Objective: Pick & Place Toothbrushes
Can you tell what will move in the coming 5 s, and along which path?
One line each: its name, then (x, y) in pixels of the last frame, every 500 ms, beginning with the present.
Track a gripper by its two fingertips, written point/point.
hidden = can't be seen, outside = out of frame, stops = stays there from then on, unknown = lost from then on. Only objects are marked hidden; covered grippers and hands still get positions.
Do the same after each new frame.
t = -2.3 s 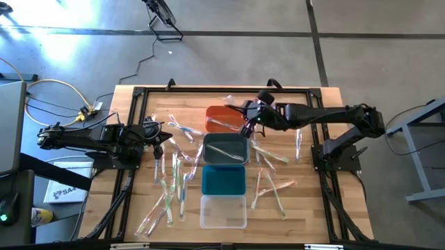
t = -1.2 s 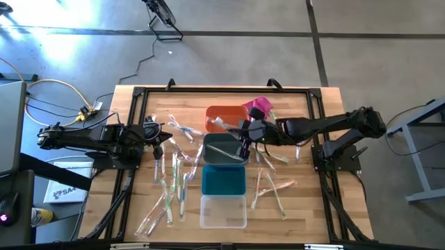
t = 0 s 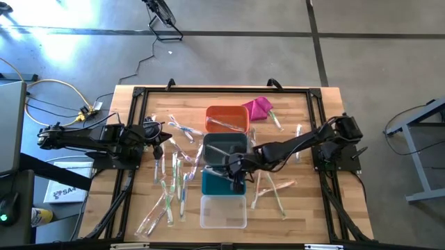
robot's right gripper: (225, 175)/(225, 175) (225, 179)/(225, 179) (226, 181)/(226, 181) (226, 179)/(226, 179) (226, 181)/(226, 177) (233, 170)/(233, 168) (234, 160)/(234, 158) (233, 156)/(233, 153) (235, 159)/(236, 156) (240, 161)/(241, 159) (247, 169)/(248, 167)

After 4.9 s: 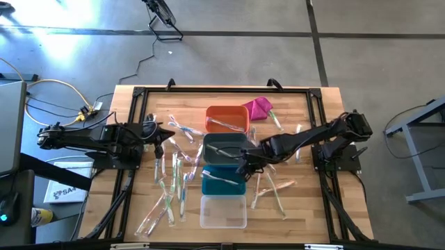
wrapped cream toothbrush: (257, 189) (257, 189) (257, 189) (257, 189) (257, 189) (257, 189) (257, 189) (259, 188) (259, 181) (253, 166) (248, 152)
robot's right gripper: (245, 168)/(247, 166) (250, 174)/(251, 173) (257, 178)/(260, 177) (257, 182)/(263, 181) (256, 189)/(262, 187) (254, 192)/(260, 191) (255, 192)/(257, 192) (259, 193)/(259, 193) (268, 188)/(268, 188) (278, 167)/(278, 167) (271, 154)/(271, 154)

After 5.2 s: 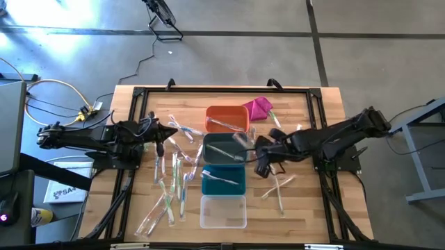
wrapped cream toothbrush: (245, 146) (238, 145) (235, 142) (233, 138) (233, 139) (232, 140) stops
robot's left gripper: (178, 130)/(178, 130) (186, 134)/(186, 134) (196, 136)/(196, 136) (198, 135)/(198, 135) (198, 133)/(198, 134) (205, 131)/(206, 138) (227, 133)/(228, 140) (231, 136)/(232, 143) (231, 139)/(231, 146) (232, 139)/(232, 146) (234, 141)/(234, 148)
robot's right gripper: (258, 154)/(258, 154) (247, 151)/(247, 151) (238, 141)/(238, 141) stops

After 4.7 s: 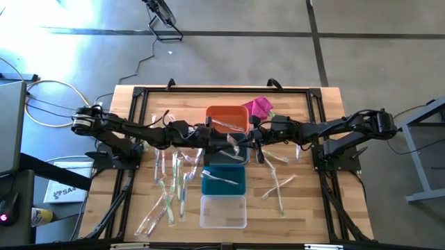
wrapped cream toothbrush: (233, 143) (233, 143) (233, 143) (233, 144) (234, 145) (233, 148) (228, 161) (226, 175) (225, 189) (224, 199) (227, 204)
robot's left gripper: (232, 139)/(232, 146) (234, 141)/(234, 148) (235, 141)/(234, 147) (235, 143)/(234, 144) (235, 143)/(234, 145) (234, 144)/(234, 146) (232, 155)/(232, 157) (223, 184)/(223, 185) (224, 194)/(224, 196) (224, 201)/(224, 202) (225, 198)/(225, 204)
robot's right gripper: (237, 144)/(237, 144) (237, 144)/(237, 144) (237, 144)/(237, 144) (237, 144)/(237, 144) (237, 145)/(236, 142) (247, 144)/(247, 140) (251, 139)/(251, 136) stops

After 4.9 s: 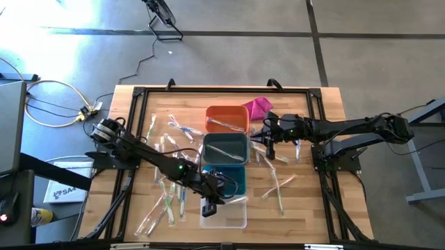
robot's left gripper: (225, 198)/(225, 203) (225, 190)/(225, 196) (225, 166)/(224, 172) (229, 146)/(229, 146) (227, 153)/(227, 153) (219, 143)/(219, 143) (212, 134)/(212, 134) (209, 132)/(209, 132) (206, 137)/(206, 137) stops

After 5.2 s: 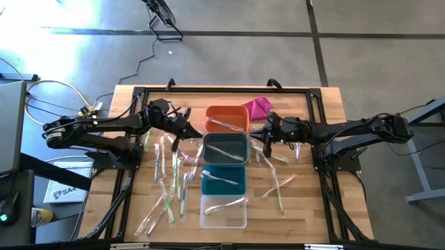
wrapped green and white toothbrush: hidden hidden (273, 116) (273, 116) (273, 116) (273, 116) (273, 116) (273, 116) (273, 117) (279, 119) (290, 116)
robot's right gripper: (250, 135)/(251, 135) (262, 125)/(262, 125) (271, 117)/(271, 117) (272, 114)/(272, 114) (270, 117)/(270, 117) (275, 114)/(276, 114) (273, 113)/(277, 110) (273, 113)/(277, 110) (273, 118)/(276, 115) (281, 121)/(282, 121) (293, 116)/(293, 116)

